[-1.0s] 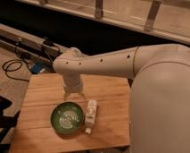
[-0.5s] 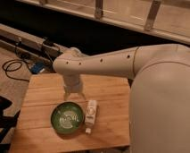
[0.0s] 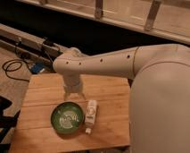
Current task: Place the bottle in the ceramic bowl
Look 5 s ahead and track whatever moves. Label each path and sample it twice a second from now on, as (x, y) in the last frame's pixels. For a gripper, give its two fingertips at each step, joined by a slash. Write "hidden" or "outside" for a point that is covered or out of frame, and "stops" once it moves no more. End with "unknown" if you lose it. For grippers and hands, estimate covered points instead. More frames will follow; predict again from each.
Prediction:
robot's right gripper: (67, 101)/(86, 99) (67, 101)/(86, 99) (67, 101)/(86, 99) (71, 93)/(88, 91) (80, 91)/(97, 90) (84, 93)/(102, 93) (81, 94)/(98, 93) (84, 99)/(101, 97) (87, 105)/(103, 105) (87, 106)/(103, 107) (87, 106)/(103, 107)

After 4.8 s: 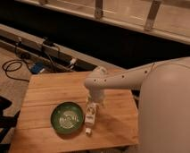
white bottle: (91, 116) (91, 116) (91, 116) (91, 116) (91, 117) (85, 116) (80, 115) (74, 114) (72, 115) (70, 116) (70, 115)
robot's right gripper: (87, 106)/(103, 107) (85, 106)/(101, 106) (87, 106)/(103, 107) (86, 109)/(102, 110) (88, 112)/(96, 112) (93, 107)/(95, 107) (90, 102)/(91, 102) (75, 107)/(76, 106) (69, 109)/(71, 109) (64, 111)/(76, 108) (60, 111)/(80, 106)

